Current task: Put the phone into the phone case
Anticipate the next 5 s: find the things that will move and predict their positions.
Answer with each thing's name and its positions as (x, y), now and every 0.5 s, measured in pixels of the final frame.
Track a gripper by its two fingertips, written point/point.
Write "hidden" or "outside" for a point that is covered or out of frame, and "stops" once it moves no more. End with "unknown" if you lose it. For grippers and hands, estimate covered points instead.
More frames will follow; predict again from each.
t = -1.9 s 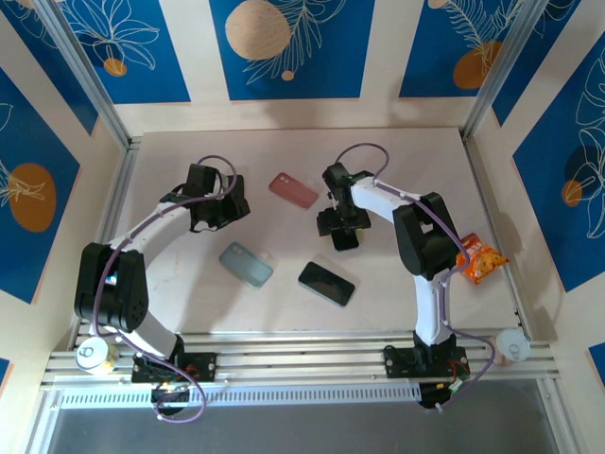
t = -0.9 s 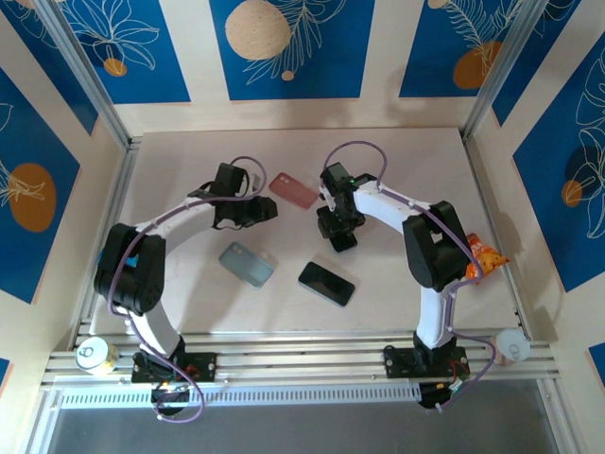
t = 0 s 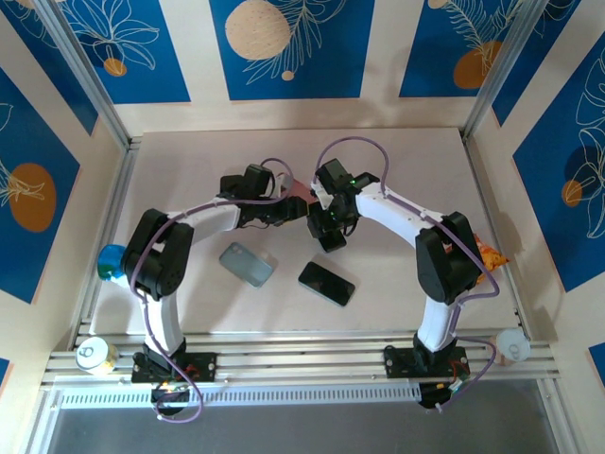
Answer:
black smartphone: (326, 229) (325, 230) (323, 231) (323, 232) (323, 233) (324, 225) (327, 202) (330, 198) (330, 194) (337, 200) (356, 204)
robot's left gripper: (299, 218)/(309, 214) (306, 218)/(315, 214) (309, 218)/(317, 214) (313, 217)/(318, 214) (318, 215)/(318, 215) (314, 215)/(315, 215) (312, 192)/(313, 191) (315, 187)/(315, 186) (311, 186)/(313, 185) (310, 197)/(316, 191) (302, 179)/(308, 176)
robot's right gripper: (317, 231)/(334, 224) (316, 233)/(334, 226) (315, 233)/(332, 226) (315, 233)/(332, 227) (314, 233)/(330, 228) (326, 229)/(345, 231) (330, 223)/(341, 233) (333, 208)/(338, 217) (335, 205)/(336, 207) (340, 207)/(341, 208) (363, 212)/(364, 213)

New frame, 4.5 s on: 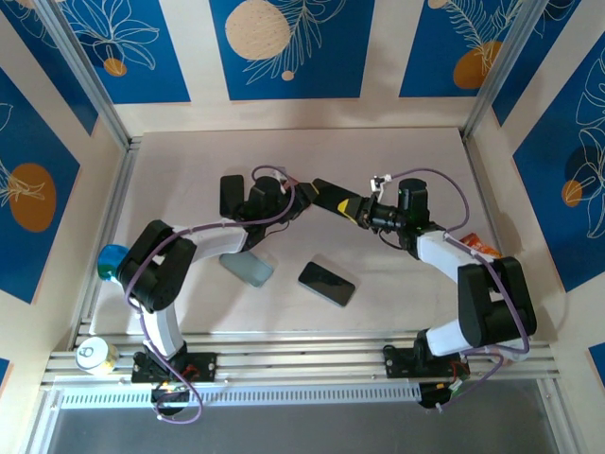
black smartphone: (337, 200) (356, 204) (367, 206) (371, 206) (372, 207) (366, 227) (348, 243) (337, 231) (336, 231) (337, 222) (328, 219)
pink phone case: (294, 191) (294, 191) (294, 191) (296, 199) (302, 218) (309, 225) (309, 225) (308, 224) (308, 224) (319, 225) (319, 225)
robot's left gripper: (310, 197)/(316, 191) (302, 180)/(308, 176) (306, 184)/(311, 184) (301, 200)/(306, 200) (308, 225)/(308, 225) (317, 221)/(317, 221) (285, 197)/(285, 197) (284, 204)/(284, 204) (284, 213)/(284, 213) (290, 229)/(290, 229) (283, 223)/(283, 223)
robot's right gripper: (340, 207)/(341, 208) (362, 212)/(363, 213) (376, 214)/(377, 215) (377, 214)/(378, 216) (380, 215)/(381, 216) (379, 231)/(380, 232) (349, 256)/(350, 257) (340, 235)/(341, 237) (338, 233)/(339, 235) (341, 226)/(342, 228) (334, 219)/(335, 220)

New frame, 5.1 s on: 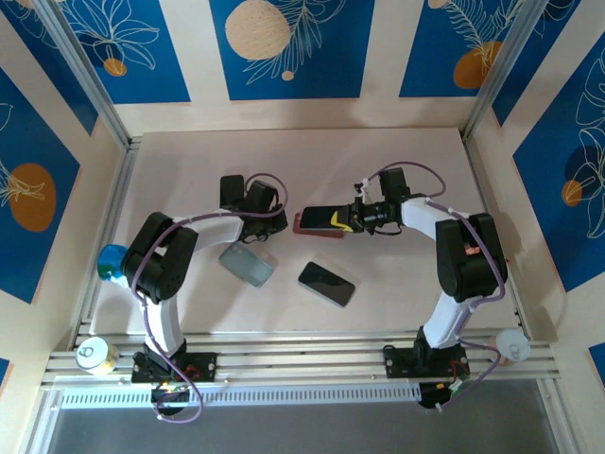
black smartphone: (326, 219) (323, 222) (323, 222) (320, 221) (316, 220) (313, 221) (311, 221) stops
robot's left gripper: (283, 223)/(283, 223) (286, 218)/(286, 218) (286, 219)/(286, 219) (287, 221)/(287, 221) (287, 220)/(287, 220) (286, 220)/(286, 220) (286, 215)/(286, 215) (295, 218)/(295, 218) stops
robot's right gripper: (332, 222)/(333, 223) (330, 226)/(331, 227) (329, 224)/(331, 225) (326, 225)/(328, 226) (321, 225)/(322, 226) (320, 227)/(321, 228) (317, 227)/(318, 228) (317, 227)/(318, 228) (318, 229)/(322, 232) (321, 232)/(330, 238) (321, 230)/(334, 237)

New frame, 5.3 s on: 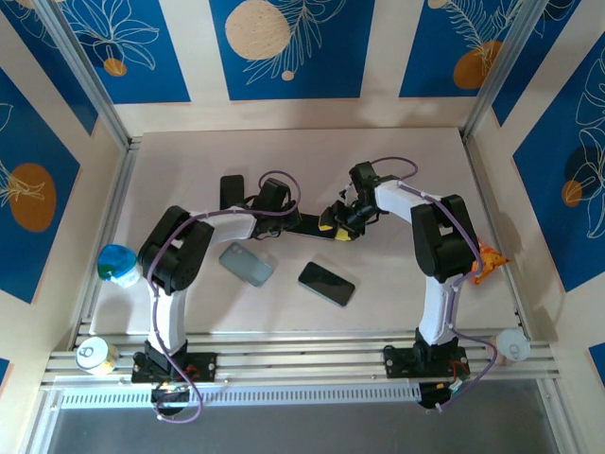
robot's left gripper: (298, 219)/(298, 219) (298, 219)/(298, 219) (296, 218)/(296, 218) (286, 216)/(286, 216) (281, 222)/(286, 220) (281, 225)/(289, 222) (285, 225)/(292, 222) stops
robot's right gripper: (321, 229)/(335, 236) (322, 230)/(335, 237) (322, 230)/(336, 237) (328, 233)/(334, 236) (329, 234)/(333, 236) (328, 236)/(333, 238) (326, 236)/(331, 238) (332, 227)/(332, 227) (331, 237)/(332, 237) stops

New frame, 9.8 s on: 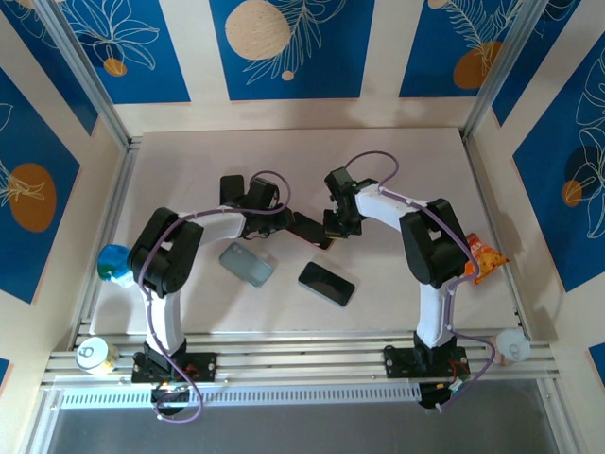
black smartphone: (308, 230) (306, 228) (293, 224) (289, 224) (287, 223) (283, 212) (279, 196) stops
pink phone case: (308, 231) (306, 229) (293, 225) (289, 224) (287, 223) (283, 213) (279, 197) (280, 191) stops
robot's left gripper: (286, 223)/(292, 221) (287, 217)/(292, 215) (275, 205)/(280, 202) (254, 204)/(260, 201) (251, 218)/(256, 215) (245, 215)/(250, 212) (242, 212)/(247, 209) (243, 213)/(248, 210) (256, 233)/(264, 230) (253, 266)/(266, 262) (250, 268)/(263, 263)
robot's right gripper: (333, 237)/(333, 237) (329, 238)/(329, 238) (308, 239)/(308, 239) (292, 245)/(292, 245) (294, 242)/(294, 242) (283, 230)/(283, 230) (281, 210)/(281, 210) (283, 204)/(283, 204) (310, 238)/(331, 233) (317, 284)/(343, 265) (314, 295)/(336, 272)

